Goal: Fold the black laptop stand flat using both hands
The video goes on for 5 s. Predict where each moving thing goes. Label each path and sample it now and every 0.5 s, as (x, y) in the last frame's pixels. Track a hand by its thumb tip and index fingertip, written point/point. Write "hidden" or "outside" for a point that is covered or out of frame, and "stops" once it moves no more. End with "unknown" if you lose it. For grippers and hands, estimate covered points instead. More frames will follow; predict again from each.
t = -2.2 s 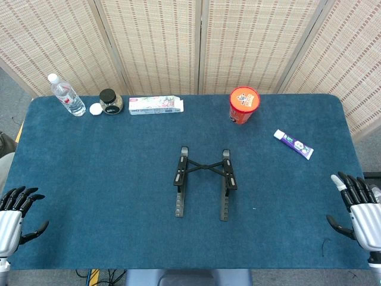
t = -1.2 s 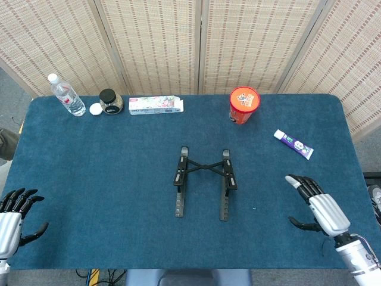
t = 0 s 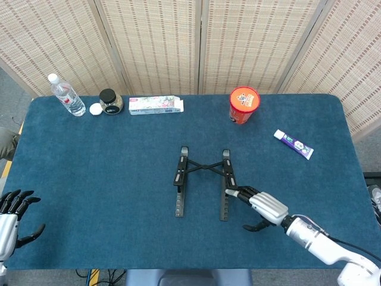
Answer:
black laptop stand: (204, 181) (204, 178) (205, 173) (205, 168) stops
left robot hand: (45, 225)/(40, 200) (45, 225)/(40, 200) (44, 227)/(40, 202) (44, 228)/(39, 203) (43, 228)/(39, 203) (43, 229)/(39, 204) (42, 229)/(38, 204) (42, 229)/(37, 204) (41, 230)/(36, 205) (39, 231)/(35, 206) (37, 232)/(33, 207)
right robot hand: (243, 226)/(226, 191) (228, 209)/(213, 172) (222, 185)/(211, 146) (224, 172)/(216, 134) (224, 187)/(212, 148) (230, 189)/(219, 154) (230, 186)/(221, 151) (228, 190)/(218, 155) (213, 196)/(199, 159) (191, 197)/(174, 158) (181, 192)/(167, 155)

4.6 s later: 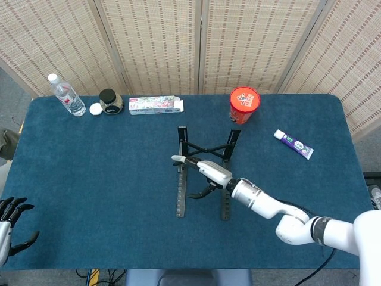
black laptop stand: (205, 169) (205, 169) (205, 169) (205, 169) (205, 169) (205, 168) (205, 169) (205, 169) (205, 169) (204, 175) (203, 181)
left robot hand: (39, 231)/(35, 206) (37, 232)/(32, 207) (37, 233)/(32, 207) (37, 233)/(32, 208) (36, 234)/(31, 209) (35, 234)/(31, 209) (39, 234)/(35, 209) (47, 232)/(44, 207) (49, 231)/(46, 206) (51, 229)/(48, 205) (57, 224)/(56, 200)
right robot hand: (189, 196)/(172, 157) (178, 191)/(165, 154) (175, 190)/(161, 153) (172, 188)/(158, 151) (171, 181)/(161, 146) (173, 180)/(163, 144) (191, 182)/(178, 139) (237, 164)/(233, 112) (242, 157)/(245, 111) (240, 184)/(232, 137) (245, 200)/(232, 153)

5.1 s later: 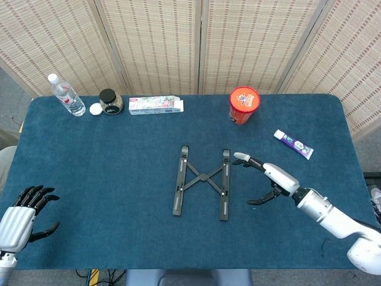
black laptop stand: (203, 182) (203, 182) (203, 182) (203, 182) (203, 182) (203, 182) (197, 182) (181, 181) stops
left robot hand: (59, 222)/(59, 198) (93, 201)/(101, 179) (128, 191)/(138, 169) (149, 180)/(159, 158) (147, 173)/(156, 151) (142, 171)/(151, 148) (136, 168)/(144, 145) (125, 166)/(132, 141) (124, 163)/(132, 139) (142, 169)/(151, 145) (146, 172)/(155, 149)
right robot hand: (247, 202)/(234, 154) (261, 201)/(243, 159) (262, 207)/(239, 172) (258, 204)/(232, 175) (247, 192)/(222, 166) (234, 188)/(210, 163) (221, 186)/(196, 161) (204, 185)/(178, 160) (206, 191)/(180, 166) (210, 199)/(185, 178) (205, 201)/(179, 181)

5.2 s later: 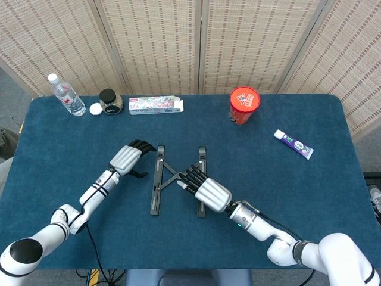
left robot hand: (148, 173)/(157, 150) (147, 175)/(155, 151) (152, 178)/(161, 155) (154, 177)/(162, 155) (153, 177)/(161, 154) (154, 177)/(162, 155) (155, 175)/(163, 155) (155, 175)/(164, 155) (156, 176)/(165, 156) (160, 182)/(170, 158) (160, 181)/(168, 158)
right robot hand: (203, 201)/(177, 182) (204, 201)/(178, 181) (208, 200)/(183, 180) (207, 198)/(182, 179) (205, 197)/(177, 178) (204, 197)/(174, 178) (201, 197)/(172, 178) (196, 197)/(166, 178) (195, 198)/(163, 179) stops

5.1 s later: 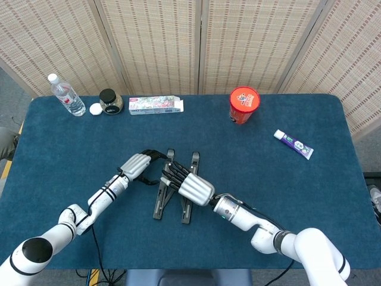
left robot hand: (160, 181)/(168, 158) (141, 173)/(146, 148) (120, 169)/(123, 142) (109, 167)/(109, 140) (106, 167)/(106, 141) (105, 168)/(104, 141) (106, 168)/(105, 142) (107, 169)/(106, 143) stops
right robot hand: (193, 197)/(161, 178) (193, 197)/(164, 181) (192, 197)/(160, 189) (190, 198)/(156, 195) (190, 199)/(154, 198) (189, 199)/(152, 198) (188, 198)/(151, 197) (186, 197)/(151, 195) (183, 196)/(153, 194) (182, 195)/(157, 194) (182, 194)/(154, 187)

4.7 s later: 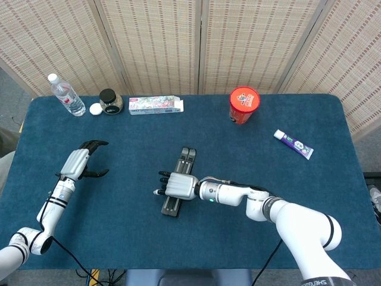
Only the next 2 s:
left robot hand: (109, 170)/(108, 143) (108, 169)/(108, 142) (104, 172)/(104, 145) (85, 184)/(84, 157) (60, 206)/(56, 178)
right robot hand: (182, 195)/(154, 192) (182, 193)/(154, 184) (210, 181)/(186, 158) (274, 184)/(263, 150) (317, 202)/(316, 165)

